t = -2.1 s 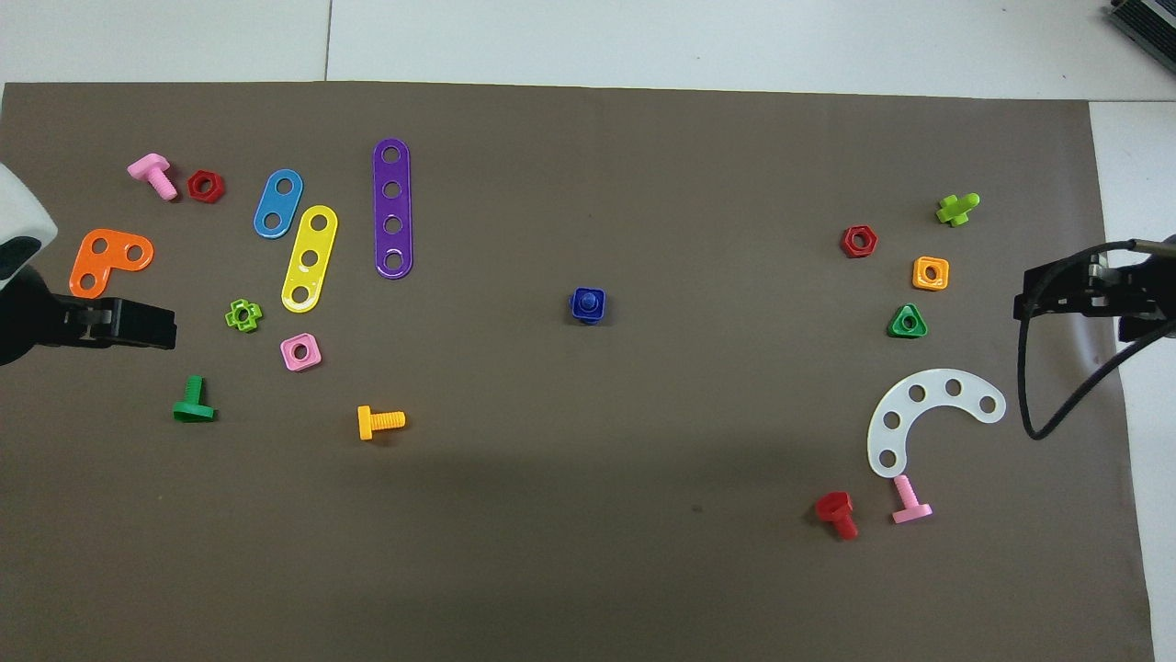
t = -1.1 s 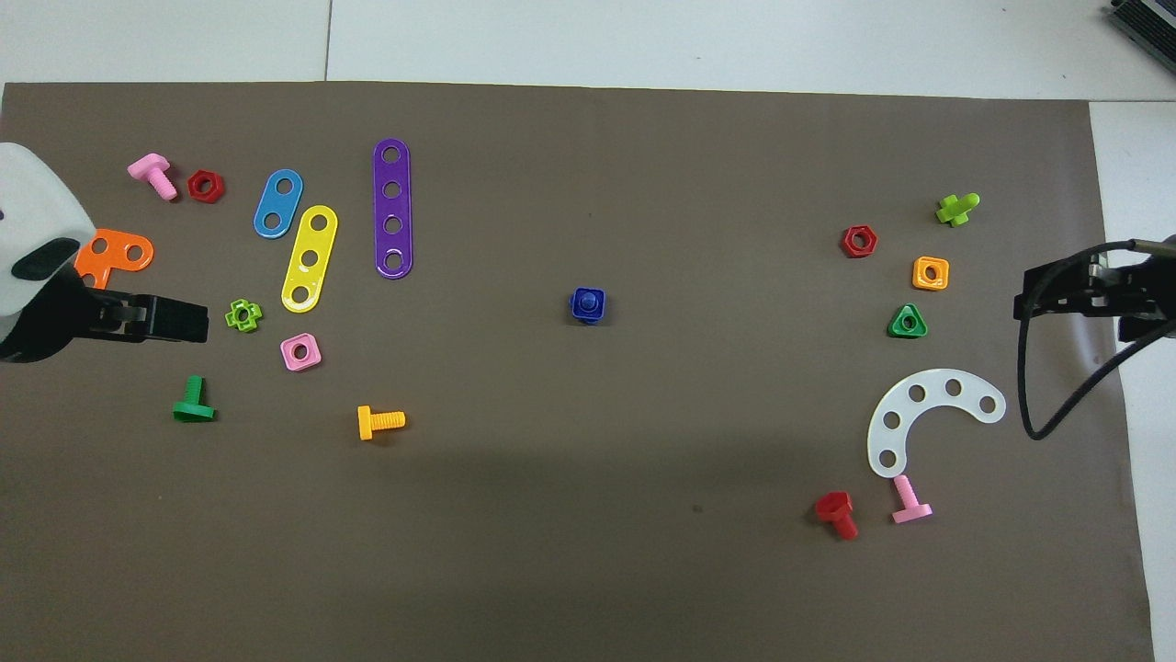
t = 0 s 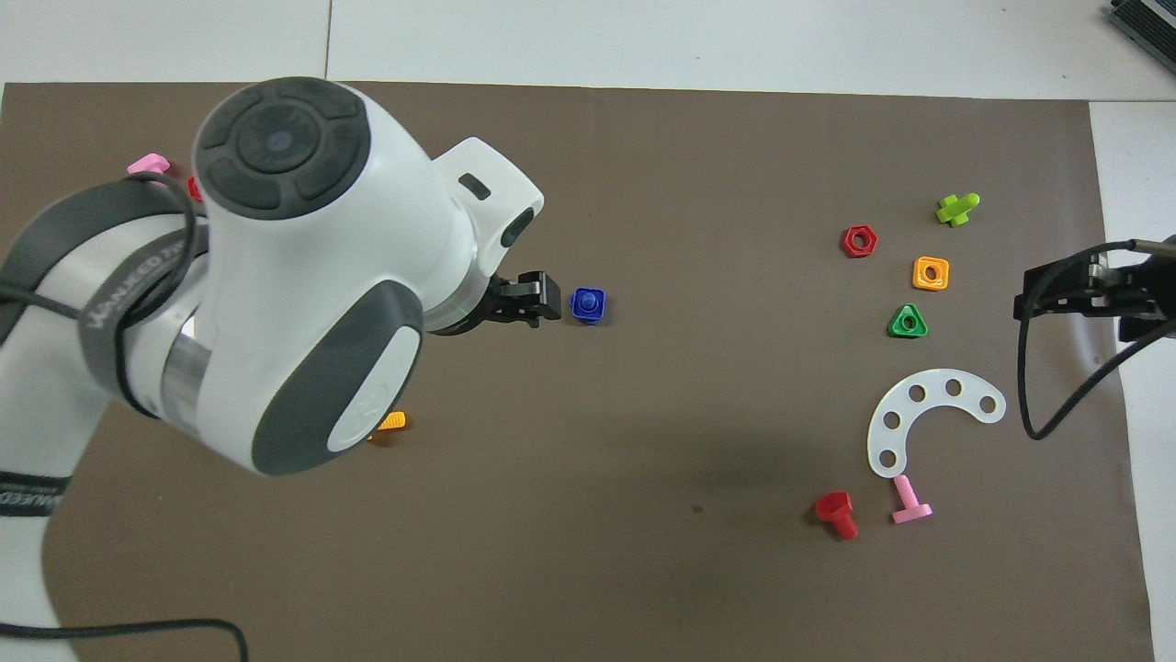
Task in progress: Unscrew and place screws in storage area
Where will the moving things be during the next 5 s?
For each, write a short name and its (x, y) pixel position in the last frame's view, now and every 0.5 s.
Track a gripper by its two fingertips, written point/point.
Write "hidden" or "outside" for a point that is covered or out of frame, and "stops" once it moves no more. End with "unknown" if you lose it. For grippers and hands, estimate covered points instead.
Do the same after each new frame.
robot's left gripper: (525, 314)/(434, 319) (602, 277)/(522, 286) (624, 275)/(555, 281) (599, 267)/(539, 270) (605, 282)/(546, 283) (602, 286)/(547, 286) (610, 292)/(558, 292) (611, 300)/(565, 298) stops

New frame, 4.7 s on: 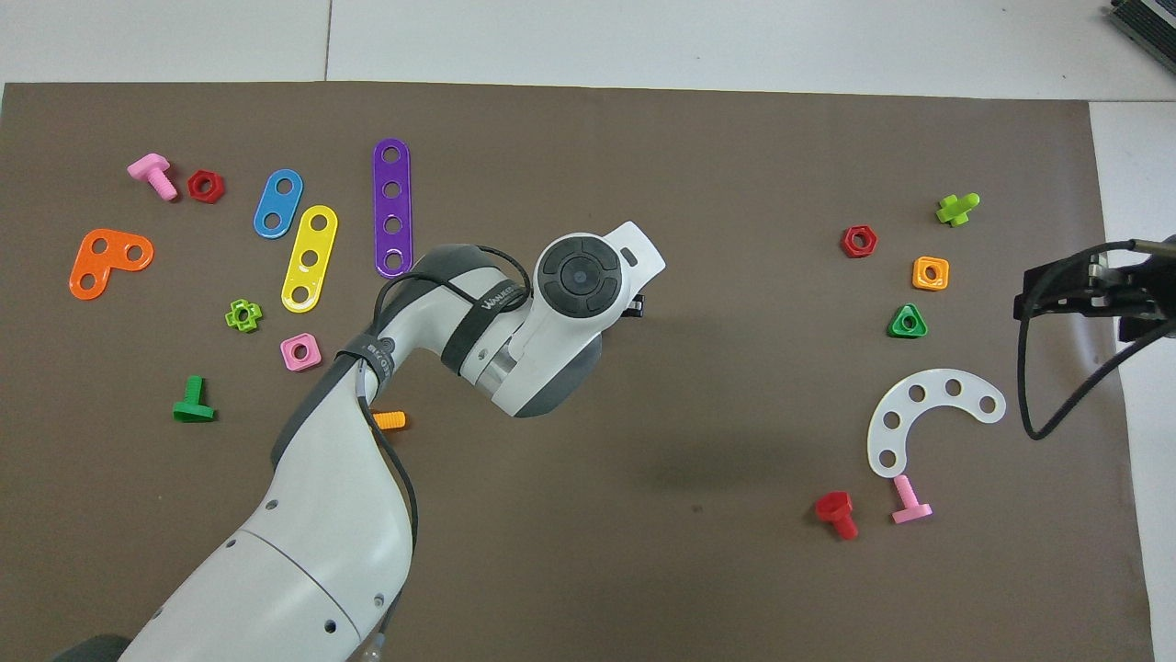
blue square nut: hidden hidden hidden (502, 250) (419, 270) (363, 307) (363, 319) stops
robot's left gripper: (604, 303)/(570, 299) (603, 301)/(571, 297) (602, 289)/(569, 287) (572, 264)/(538, 266) (423, 254)/(389, 252) (369, 307)/(337, 302) (375, 317)/(344, 312) (374, 295)/(307, 285) (265, 267)/(185, 265) (204, 271)/(112, 269) (186, 278)/(85, 273)
robot's right gripper: (1122, 328)/(1023, 308) (1122, 328)/(1023, 308) (1122, 328)/(1023, 308) (1122, 328)/(1023, 308) (1122, 328)/(1023, 308) (1122, 328)/(1023, 308) (1122, 328)/(1023, 308) (1122, 328)/(1023, 308) (1065, 306)/(968, 292) (789, 298)/(707, 280) (637, 297)/(569, 279)

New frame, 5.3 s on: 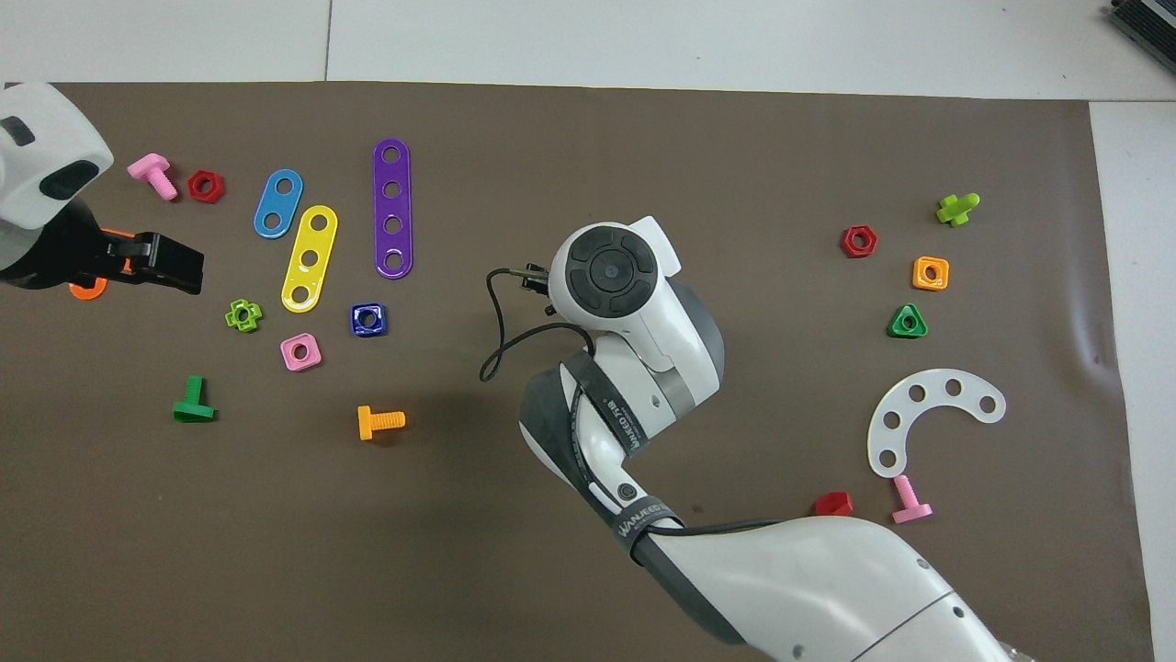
blue triangular-head screw: hidden hidden hidden hidden hidden hidden hidden (804, 255) (839, 314) (846, 327) (847, 327)
robot's left gripper: (188, 279)/(87, 275) (198, 270)/(100, 266) (209, 269)/(114, 266) (207, 290)/(111, 288) (191, 291)/(92, 290) (164, 279)/(60, 278) (170, 273)/(66, 271) (179, 277)/(77, 275) (199, 275)/(99, 271) stops
robot's right gripper: (612, 300)/(549, 284) (605, 286)/(568, 278) (606, 290)/(574, 285) (603, 290)/(576, 286) (602, 291)/(575, 287) (595, 291)/(579, 289) (623, 257)/(610, 255) (844, 239)/(829, 237) (861, 300)/(848, 299) (873, 309)/(844, 306) (1039, 278)/(959, 257)

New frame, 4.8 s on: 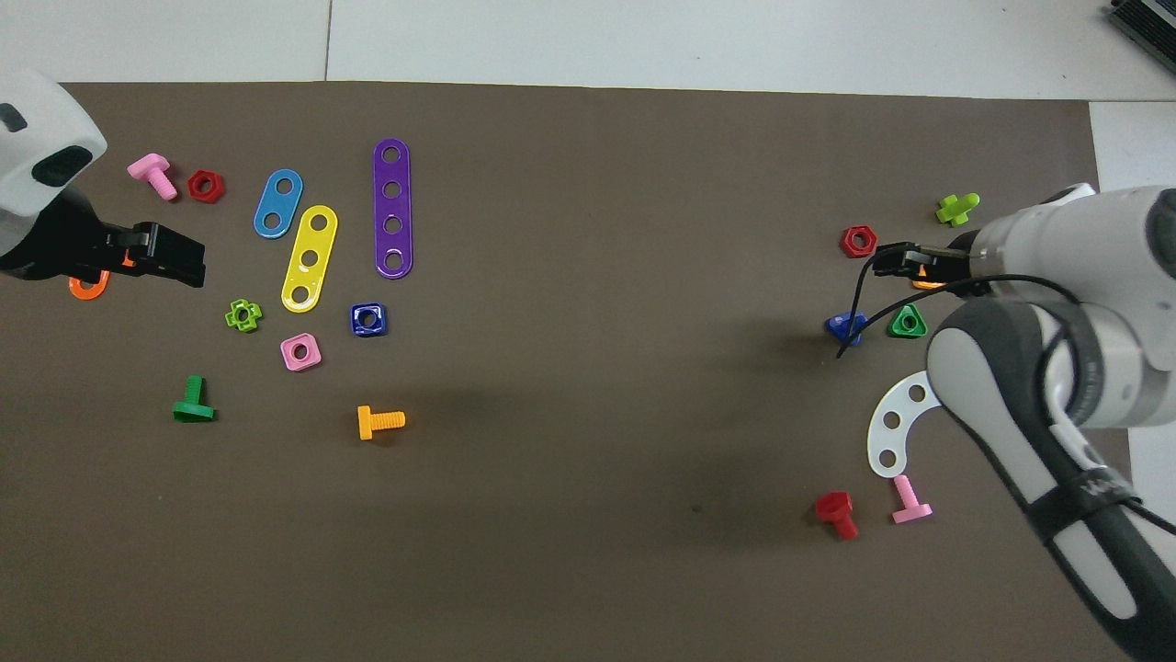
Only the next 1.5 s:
robot's right gripper: (949, 281)/(884, 266) (1154, 313)/(1056, 291) (1146, 332)/(1046, 314) (1138, 337)/(1036, 323)

